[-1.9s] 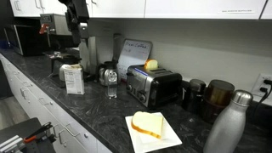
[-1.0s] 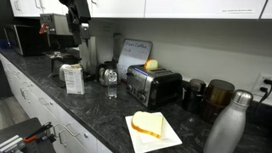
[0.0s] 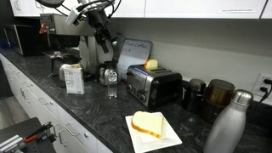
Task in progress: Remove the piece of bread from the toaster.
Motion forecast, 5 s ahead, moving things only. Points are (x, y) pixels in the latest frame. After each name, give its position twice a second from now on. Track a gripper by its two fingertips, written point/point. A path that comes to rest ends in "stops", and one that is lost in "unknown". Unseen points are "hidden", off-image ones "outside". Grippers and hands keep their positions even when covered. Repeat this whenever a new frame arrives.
gripper: (116, 51)/(107, 53) (116, 52)/(107, 53) (128, 55)/(118, 55) (131, 58)/(121, 57) (131, 58)/(121, 57) (145, 56)/(134, 54) (146, 56)/(136, 53) (147, 56)/(137, 53) (148, 59)/(139, 56) (150, 63)/(140, 60) (151, 64)/(143, 61)

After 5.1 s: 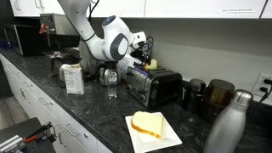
slice of bread: (150, 69) (150, 69) (152, 66) (156, 58) (162, 49) (156, 55) (150, 60) (145, 65) (140, 70) (140, 75) (140, 81)
gripper: (150, 64)/(144, 62) (149, 64)/(147, 63) (151, 60)/(150, 60) (157, 52)/(156, 51) (161, 40)/(160, 39) (154, 48)/(152, 48) (141, 60)/(140, 60) (138, 61)/(137, 61) (135, 59)/(134, 59) (132, 66)/(132, 65) (138, 70)/(137, 70)

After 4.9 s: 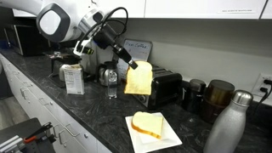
slice of bread: (139, 79) (143, 89) (147, 100) (150, 112) (159, 110) (162, 106) (162, 108) (160, 110) (157, 117) (155, 121) (153, 123)
gripper: (136, 68)/(135, 67) (143, 76)/(142, 76) (144, 85)/(143, 85) (149, 96)/(147, 96) (158, 95)/(156, 95) (161, 92)/(159, 92) (161, 92)/(159, 92) (159, 95)/(157, 96) (155, 102)/(153, 102) (155, 107)/(151, 108) (161, 104)/(149, 109)

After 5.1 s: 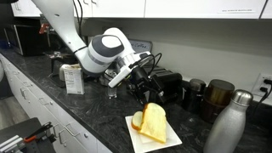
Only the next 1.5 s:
gripper: (163, 103)/(149, 108) (163, 98)/(148, 103) (153, 89)/(139, 92) (151, 85)/(138, 87)

